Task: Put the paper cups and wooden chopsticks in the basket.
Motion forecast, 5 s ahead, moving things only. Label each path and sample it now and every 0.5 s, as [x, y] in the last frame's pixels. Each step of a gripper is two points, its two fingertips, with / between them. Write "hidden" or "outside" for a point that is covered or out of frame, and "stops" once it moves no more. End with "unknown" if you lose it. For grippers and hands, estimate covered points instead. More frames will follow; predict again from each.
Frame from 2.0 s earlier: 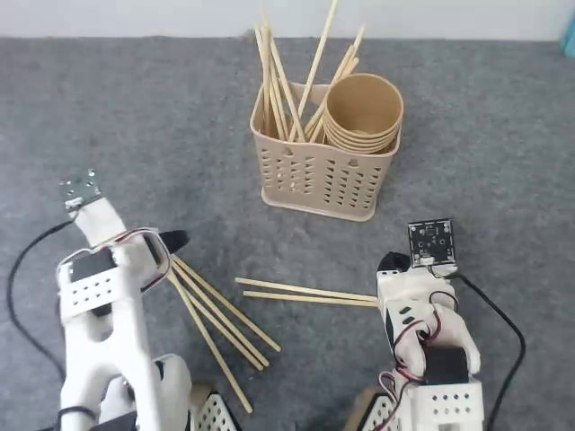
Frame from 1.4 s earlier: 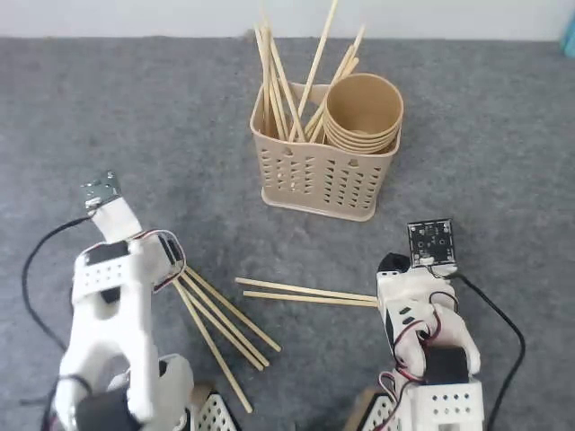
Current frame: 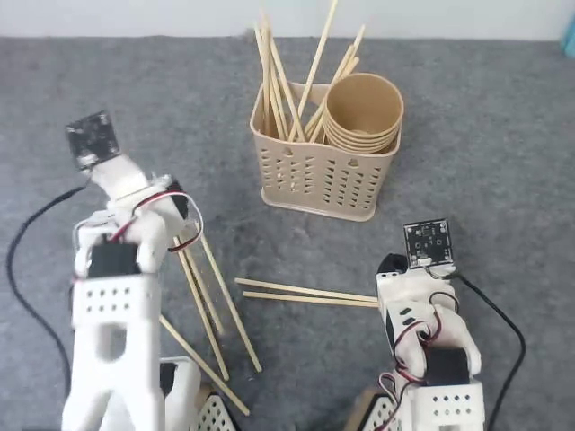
wooden chopstick: [194, 268] [168, 193] [166, 118] [209, 75] [243, 105] [261, 128] [267, 135] stops
left gripper: [167, 212]/[173, 209] [116, 163]/[129, 160] [93, 90]/[111, 89] [146, 14]/[161, 14] [162, 17]/[200, 8] [125, 73]/[179, 54] [109, 181]/[152, 154] [110, 236]/[142, 208] [108, 237]/[139, 212] [104, 237]/[133, 215] [103, 237]/[132, 215]
right gripper: [386, 260]/[393, 256] [386, 260]/[393, 256] [386, 261]/[392, 258] [385, 262]/[392, 259] [385, 262]/[392, 259] [385, 262]/[392, 259] [377, 273]/[384, 268] [357, 278]/[370, 270] [327, 281]/[345, 268] [287, 291]/[304, 274] [271, 296]/[287, 279]

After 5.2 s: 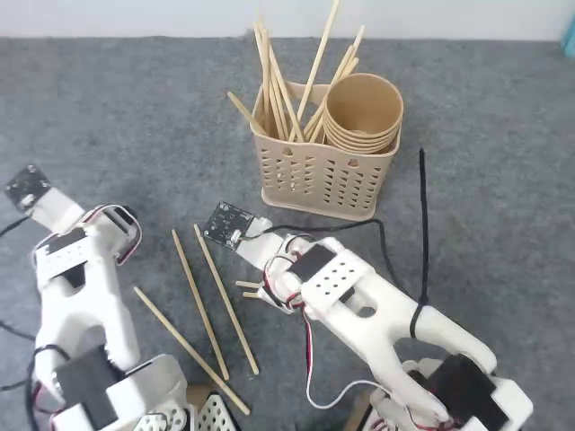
wooden chopstick: [313, 293] [312, 292] [312, 277] [313, 230] [324, 131] [360, 66] [343, 84] [325, 102] [311, 116] stops
wooden chopstick: [321, 300] [321, 302] [321, 307] [323, 313] [323, 313] [323, 313] [323, 313] [323, 313] [323, 313] [323, 313] [320, 317]
left gripper: [103, 237]/[132, 215] [103, 237]/[132, 215] [103, 237]/[132, 215] [103, 237]/[132, 215] [103, 237]/[132, 215] [103, 237]/[132, 215] [103, 237]/[132, 215] [103, 237]/[132, 215] [103, 237]/[132, 215] [100, 236]/[129, 214] [114, 235]/[145, 216]
right gripper: [271, 297]/[287, 281] [269, 294]/[278, 282] [274, 268]/[279, 261] [285, 205]/[292, 200] [316, 94]/[326, 89] [368, 21]/[383, 20] [334, 111]/[361, 99] [300, 200]/[339, 179] [274, 278]/[319, 249] [282, 305]/[308, 281] [287, 314]/[301, 297]

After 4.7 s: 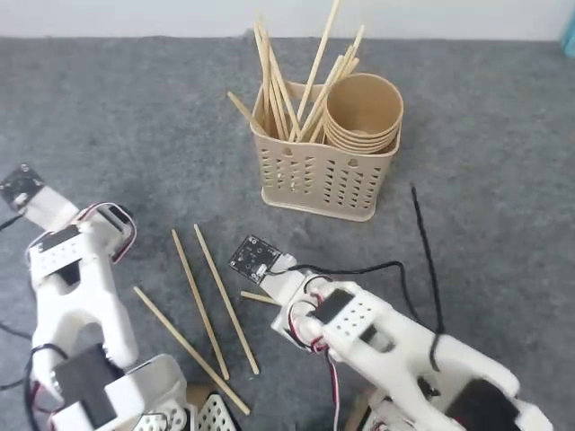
wooden chopstick: [199, 304] [199, 304] [199, 304] [199, 304] [195, 305] [186, 241] [195, 231] stops
wooden chopstick: [323, 313] [318, 320] [314, 326] [314, 326] [314, 326] [314, 326] [314, 326] [316, 305] [317, 178] [309, 93] [300, 73]
left gripper: [99, 235]/[128, 214] [125, 235]/[156, 218] [151, 235]/[184, 222] [162, 239]/[194, 232] [164, 239]/[172, 236] [150, 186]/[157, 181] [164, 171]/[171, 166] [167, 168]/[174, 164] [161, 168]/[168, 163] stops
right gripper: [286, 316]/[304, 295] [287, 313]/[300, 299] [289, 310]/[296, 304] [289, 310]/[296, 304] [289, 310]/[296, 304] [289, 310]/[296, 304] [290, 309]/[296, 303] [291, 277]/[297, 271] [305, 149]/[316, 145] [300, 46]/[313, 41] [294, 10]/[305, 8]

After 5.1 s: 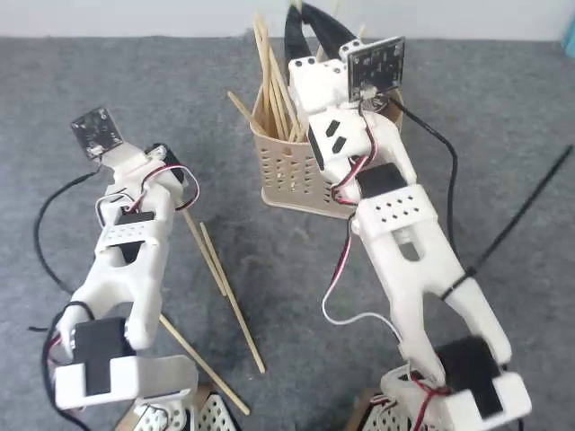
wooden chopstick: [193, 229] [193, 229] [193, 229] [193, 229] [180, 221] [160, 175] [161, 80] [218, 40] [267, 67] [272, 95] [272, 107]
wooden chopstick: [298, 72] [296, 108] stops
left gripper: [161, 168]/[168, 163] [161, 168]/[168, 163] [161, 168]/[168, 163] [161, 168]/[168, 163] [135, 153]/[143, 147] [105, 114]/[113, 107] [91, 42]/[103, 38] [144, 0]/[160, 0] [204, 0]/[230, 0] [178, 27]/[226, 24] [116, 94]/[172, 83]
right gripper: [293, 6]/[303, 4] [304, 25]/[338, 17] [313, 137]/[346, 125] [322, 250]/[354, 233] [303, 256]/[320, 248] [290, 262]/[298, 257] stops

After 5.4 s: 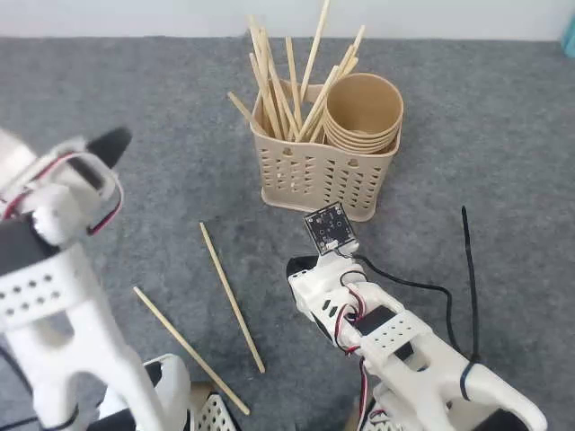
wooden chopstick: [191, 350] [191, 350] [191, 350] [191, 350] [189, 356] [173, 314] [155, 257] [152, 247] [152, 244] [133, 242] [111, 238]
left gripper: [67, 148]/[128, 131] [103, 238]/[144, 220] [126, 292]/[156, 273] [130, 295]/[152, 281] [129, 302]/[139, 294] [108, 263]/[115, 257] [84, 215]/[90, 207] [80, 225]/[84, 218] [80, 231]/[83, 224] [60, 238]/[61, 231] [38, 247]/[38, 239]
right gripper: [289, 264]/[296, 260] [289, 264]/[296, 260] [289, 264]/[296, 260] [289, 264]/[296, 260] [289, 264]/[296, 260] [289, 264]/[296, 260] [288, 265]/[295, 261] [283, 269]/[290, 264] [266, 270]/[279, 261] [217, 263]/[236, 253] [204, 265]/[225, 254]

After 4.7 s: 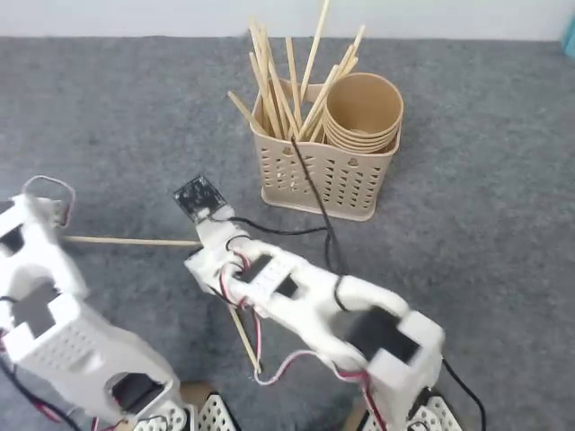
wooden chopstick: [227, 299] [228, 297] [229, 301] [229, 300] [229, 300] [249, 258] [269, 217] [295, 142] [323, 58] [320, 86] [315, 110]
wooden chopstick: [126, 242] [101, 235] [102, 235] [103, 234] [103, 234] [111, 236] [118, 238] stops
left gripper: [52, 241]/[53, 233] [29, 251]/[28, 243] [30, 250]/[29, 242] [31, 249]/[31, 242] [31, 249]/[31, 242] [40, 242]/[40, 235] [49, 235]/[50, 228] stops
right gripper: [198, 260]/[219, 250] [208, 268]/[228, 257] [213, 268]/[225, 262] [211, 262]/[222, 257] [212, 263]/[219, 260] [238, 205]/[246, 201] [263, 146]/[272, 143] [289, 75]/[298, 73] [314, 0]/[323, 0] [323, 27]/[334, 26] [340, 29]/[372, 26]

